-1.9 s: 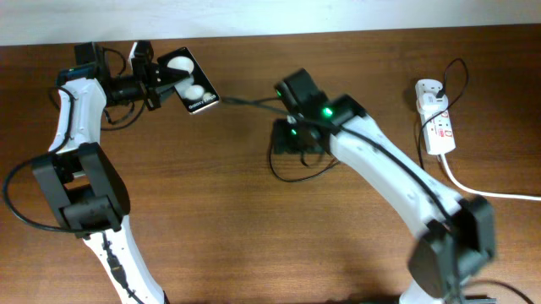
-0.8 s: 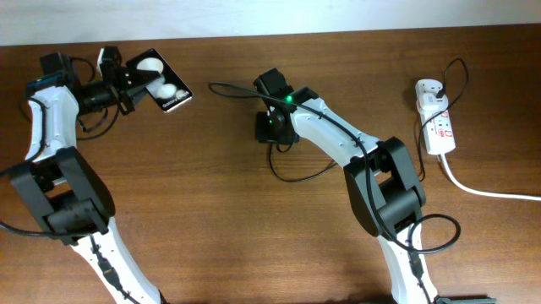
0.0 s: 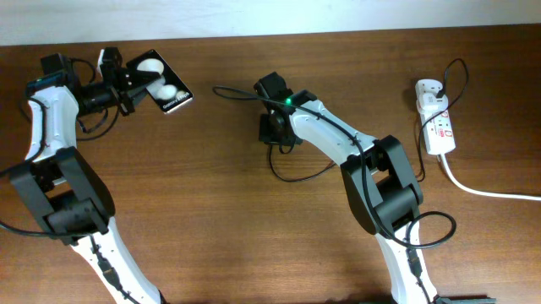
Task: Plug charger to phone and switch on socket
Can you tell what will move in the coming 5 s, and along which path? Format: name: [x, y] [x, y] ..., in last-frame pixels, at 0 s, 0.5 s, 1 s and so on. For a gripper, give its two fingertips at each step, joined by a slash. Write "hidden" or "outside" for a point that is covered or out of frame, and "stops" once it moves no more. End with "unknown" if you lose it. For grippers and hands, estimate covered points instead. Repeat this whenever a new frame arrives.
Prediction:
black Galaxy phone: [160, 81] [160, 81] [185, 85] [200, 87] [190, 86] [189, 86] [189, 86] [192, 87] [207, 90] [232, 92] [246, 95]
black charger cable: [385, 155] [385, 155] [392, 159] [393, 166] [396, 169] [395, 169] [394, 169] [393, 168] [388, 160] [380, 156] [374, 154]
robot's left gripper: [160, 77]/[160, 77] [160, 77]/[160, 77] [189, 81]/[189, 80] [200, 83]/[200, 82] [192, 82]/[192, 81] [189, 82]/[189, 81] [189, 82]/[189, 81] [190, 82]/[190, 81] [206, 85]/[206, 84] [235, 87]/[235, 87] [239, 86]/[239, 86]
robot's right gripper: [270, 137]/[278, 138] [272, 142]/[272, 142] [284, 126]/[285, 126] [298, 170]/[298, 170] [306, 179]/[306, 179] [305, 180]/[305, 180] [298, 179]/[302, 179] [299, 182]/[299, 182] [290, 171]/[290, 171] [282, 180]/[282, 180] [262, 161]/[262, 161]

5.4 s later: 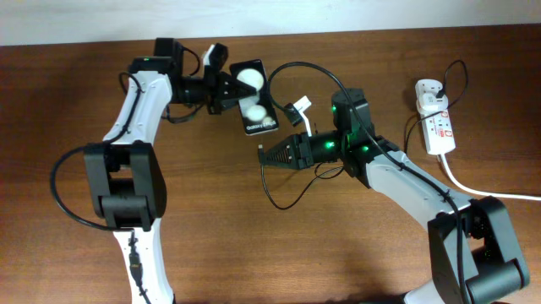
black Galaxy phone: [254, 97] [254, 102] [259, 106] [263, 108] [264, 109] [265, 109] [267, 107] [267, 106] [258, 117] [246, 131] [241, 139]
black charger cable: [369, 153] [374, 154] [373, 155] [373, 155] [373, 155] [373, 155] [375, 154] [375, 154] [373, 158] [370, 163] [369, 166]
robot's left gripper: [255, 92]/[255, 91] [256, 97]/[256, 96] [264, 102]/[264, 101] [264, 103]/[264, 102] [265, 103]/[265, 103] [268, 103]/[268, 103] [269, 102]/[269, 102] [269, 102]/[269, 102] [255, 100]/[255, 100] [244, 123]/[244, 122] [241, 137]/[241, 137]
robot's right gripper: [262, 160]/[262, 160] [281, 156]/[281, 156] [273, 160]/[273, 160] [273, 159]/[273, 159] [273, 159]/[273, 159] [273, 159]/[273, 159] [278, 155]/[278, 155] [279, 155]/[279, 155] [283, 147]/[284, 150] [286, 155]/[294, 163] [323, 158]/[340, 161]

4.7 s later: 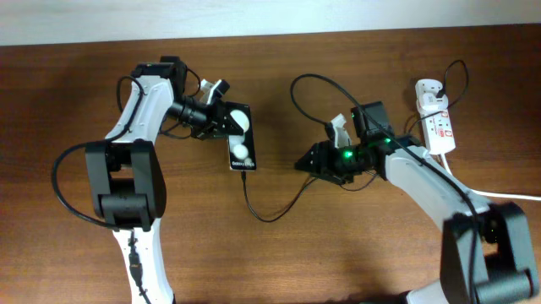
black Galaxy phone: [241, 137] [241, 140] [242, 147] [241, 149] stops
robot's left gripper: [242, 132]/[242, 131] [241, 136]/[241, 136] [242, 143]/[242, 142] [239, 147]/[245, 143] [232, 149]/[243, 143] [210, 145]/[227, 140] [166, 98]/[190, 93] [149, 100]/[193, 93] stops
robot's right gripper: [296, 167]/[309, 173] [338, 158]/[356, 160] [333, 163]/[353, 164] [334, 163]/[353, 164] [333, 163]/[354, 164] [333, 165]/[355, 166] [341, 171]/[363, 174] [445, 147]/[446, 148] [463, 116]/[463, 116] [458, 111]/[458, 111] [444, 110]/[444, 110]

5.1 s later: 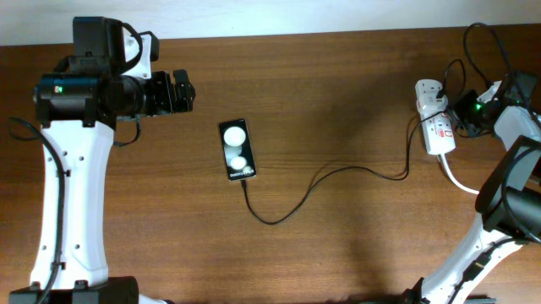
robot's left gripper: [148, 100]/[193, 93] [148, 100]/[193, 93] [149, 100]/[193, 93] [149, 100]/[193, 93] [149, 100]/[193, 93] [148, 100]/[192, 93] [148, 100]/[192, 93] [148, 100]/[192, 93] [148, 100]/[192, 93] [148, 100]/[192, 93] [136, 100]/[183, 94]
robot's right gripper: [444, 110]/[444, 110] [440, 114]/[440, 114] [452, 129]/[452, 129] [442, 126]/[442, 126] [409, 166]/[456, 176] [395, 164]/[445, 155] [382, 182]/[427, 176] [375, 186]/[418, 180] stops

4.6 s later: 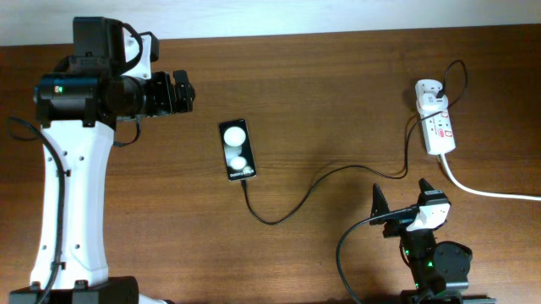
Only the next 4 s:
robot's left gripper: [148, 101]/[192, 94] [133, 106]/[181, 100] [123, 176]/[173, 171] [143, 169]/[191, 176] [143, 186]/[190, 191] [142, 191]/[188, 194] stops

